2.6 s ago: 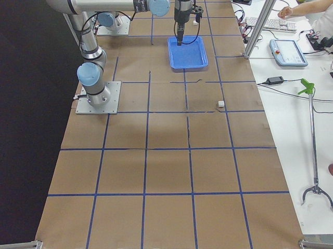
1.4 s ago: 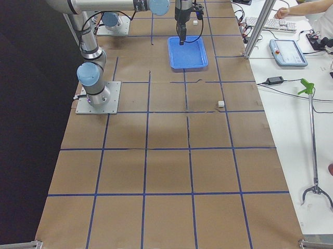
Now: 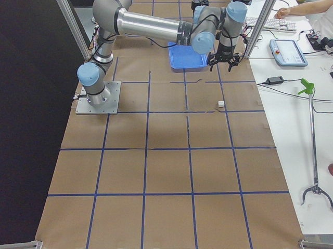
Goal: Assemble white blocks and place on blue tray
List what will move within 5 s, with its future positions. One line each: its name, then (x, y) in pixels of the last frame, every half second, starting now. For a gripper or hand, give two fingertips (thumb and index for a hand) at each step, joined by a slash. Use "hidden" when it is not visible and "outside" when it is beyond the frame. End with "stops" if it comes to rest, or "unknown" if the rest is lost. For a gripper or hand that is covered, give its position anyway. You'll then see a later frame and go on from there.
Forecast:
small white block: hidden (195, 22) (193, 31) (190, 40) (187, 46) (185, 48) (184, 49) (182, 51) (182, 51) (182, 51) hidden
robot's left gripper: (194, 19)/(194, 25) (195, 21)/(195, 24) (197, 21)/(197, 23) (193, 36)/(190, 38) (189, 44)/(185, 45) (186, 47)/(182, 47) (185, 50)/(180, 50) (189, 47)/(179, 47) (188, 25)/(176, 25) (179, 1)/(167, 2) outside
robot's right gripper: (212, 70)/(228, 71) (224, 84)/(240, 83) (223, 93)/(239, 91) (221, 100)/(235, 99) (217, 103)/(231, 102) (216, 103)/(229, 103) (219, 103)/(225, 103) (221, 102)/(226, 102) (219, 92)/(224, 91) (206, 75)/(211, 74) (196, 62)/(201, 61)

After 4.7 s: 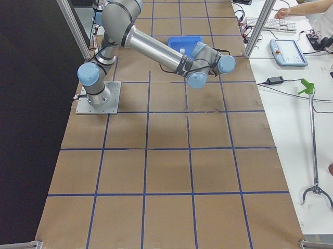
human hand: (279, 18)/(275, 17) (278, 16)/(275, 15) (277, 14)/(275, 12) (277, 13)/(275, 11) (276, 12)/(275, 10) (278, 13)/(275, 12) (280, 15)/(276, 14) stops
robot's left gripper: outside/(166, 1) outside outside stops
robot's right gripper: (201, 70)/(207, 69) (193, 59)/(198, 58) (187, 53)/(192, 53) (185, 54)/(190, 54) (183, 54)/(187, 54) (182, 53)/(186, 53) stops

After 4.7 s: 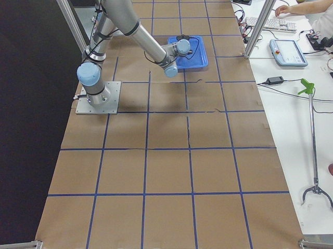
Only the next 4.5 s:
robot's right gripper: (180, 54)/(184, 54) (180, 54)/(184, 54) (178, 53)/(188, 54) (182, 50)/(194, 51) (191, 45)/(203, 47) (192, 45)/(204, 50) (191, 44)/(198, 54) (187, 34)/(189, 45) (186, 31)/(187, 41) (186, 31)/(187, 41)

